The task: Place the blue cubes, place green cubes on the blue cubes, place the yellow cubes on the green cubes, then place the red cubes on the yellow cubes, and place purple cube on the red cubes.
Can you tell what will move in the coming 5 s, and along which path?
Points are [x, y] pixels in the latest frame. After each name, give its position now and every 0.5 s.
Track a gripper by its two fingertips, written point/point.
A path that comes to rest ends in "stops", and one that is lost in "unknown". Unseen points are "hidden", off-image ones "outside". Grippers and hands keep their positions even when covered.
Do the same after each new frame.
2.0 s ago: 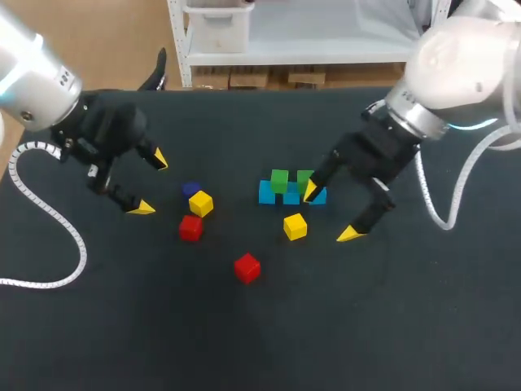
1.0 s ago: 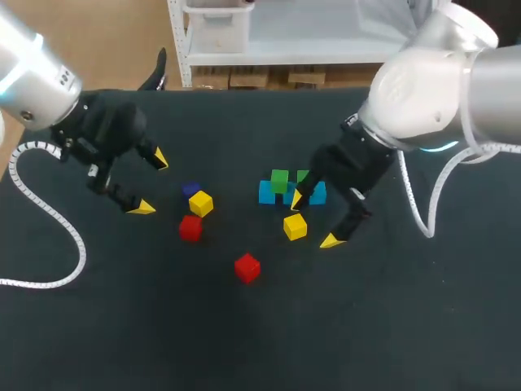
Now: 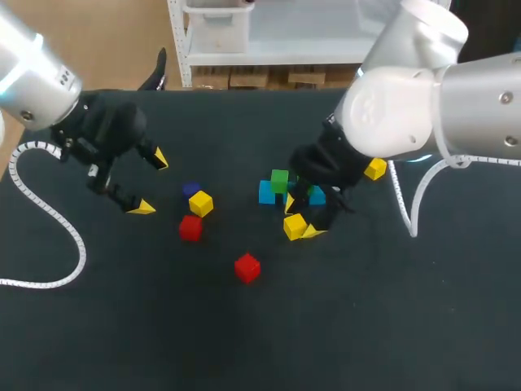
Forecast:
yellow cube: [296, 227] [296, 226] [303, 210] [312, 175] [300, 169] [293, 167] stops
robot's right gripper: [306, 236]/[290, 213] [302, 232]/[294, 220] [308, 216]/[302, 204] [318, 176]/[316, 163] [301, 172]/[300, 160] [297, 172]/[296, 160] stops

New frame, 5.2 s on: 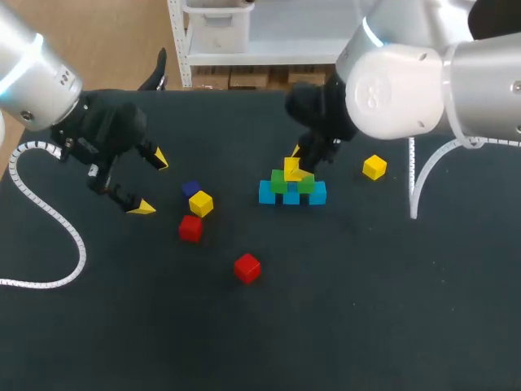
robot's right gripper: [297, 175]/[297, 163] [297, 177]/[296, 162] [295, 176]/[295, 162] [294, 178]/[294, 161] [325, 171]/[311, 138] [388, 166]/[361, 133] [398, 174]/[367, 144] [391, 171]/[364, 147] [392, 172]/[362, 148] [388, 173]/[366, 155] [383, 168]/[373, 159]

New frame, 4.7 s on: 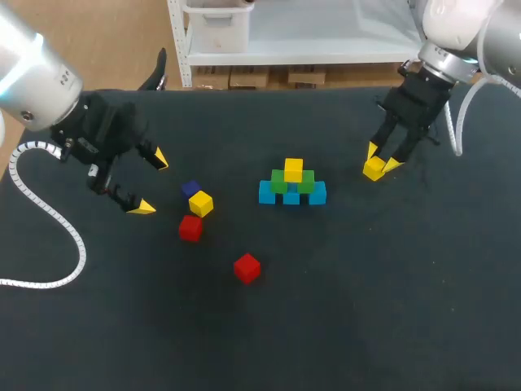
yellow cube: [374, 169] [371, 158] [367, 148] [352, 154] [337, 160] [322, 166] [318, 167] [315, 168] stops
robot's right gripper: [383, 171]/[370, 161] [388, 159]/[380, 149] [374, 151]/[370, 142] [351, 167]/[350, 157] [333, 169]/[334, 156] [326, 173]/[328, 159] [321, 174]/[322, 160] [320, 173]/[321, 160] stops

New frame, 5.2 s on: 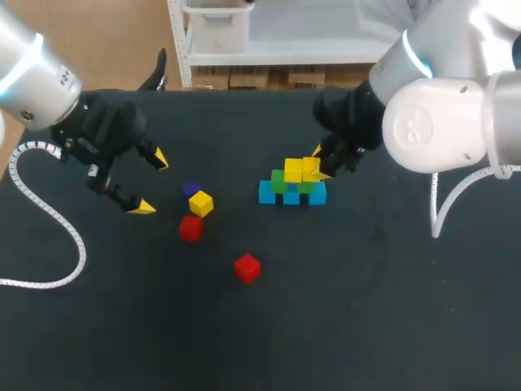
robot's left gripper: [163, 167]/[151, 209] [163, 167]/[151, 209] [163, 167]/[151, 209] [163, 167]/[151, 209] [163, 167]/[151, 209] [163, 167]/[151, 209] [163, 167]/[151, 209] [163, 167]/[151, 209] [165, 167]/[152, 209] [208, 164]/[190, 205] [217, 162]/[191, 201]
robot's right gripper: [316, 175]/[316, 162] [315, 175]/[315, 162] [315, 175]/[316, 162] [315, 175]/[315, 162] [314, 176]/[314, 161] [312, 188]/[311, 157] [343, 179]/[339, 146] [378, 190]/[377, 154] [385, 195]/[382, 158] stops

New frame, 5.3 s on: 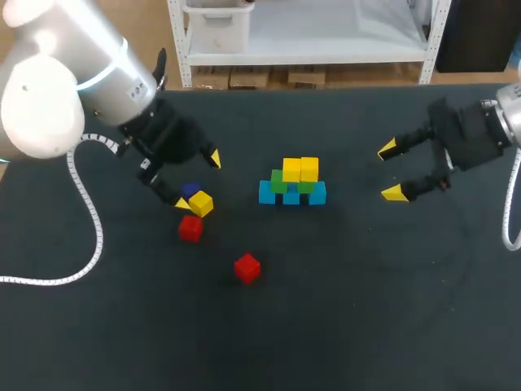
yellow cube: [201, 204] [201, 204] [201, 204] [200, 204] [199, 204] [199, 205] [207, 198] [221, 187] [245, 171] [257, 166] [262, 167]
robot's left gripper: [217, 166]/[190, 204] [217, 175]/[193, 206] [216, 185]/[196, 209] [208, 195]/[194, 212] [204, 192]/[188, 211] [204, 197]/[194, 210] [207, 194]/[199, 206] [220, 178]/[215, 192] [242, 164]/[240, 177] [254, 159]/[254, 171] [261, 160]/[261, 172]

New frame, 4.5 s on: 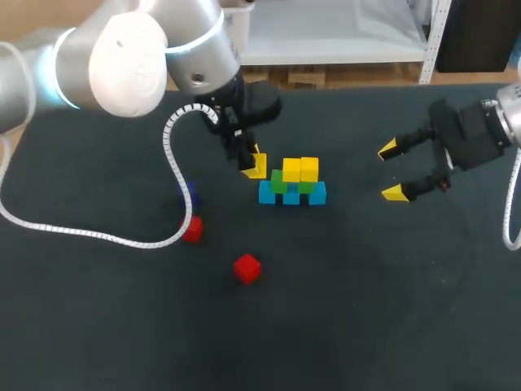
yellow cube: [257, 166] [262, 167] [267, 167] [270, 168] stops
robot's left gripper: [254, 159]/[254, 171] [261, 160]/[261, 172] [264, 161]/[264, 173] [267, 161]/[267, 174] [270, 162]/[270, 174] [271, 162]/[270, 174] [273, 156]/[271, 182] [268, 149]/[265, 183] [232, 153]/[223, 190] [199, 186]/[181, 226] [193, 204]/[174, 246]

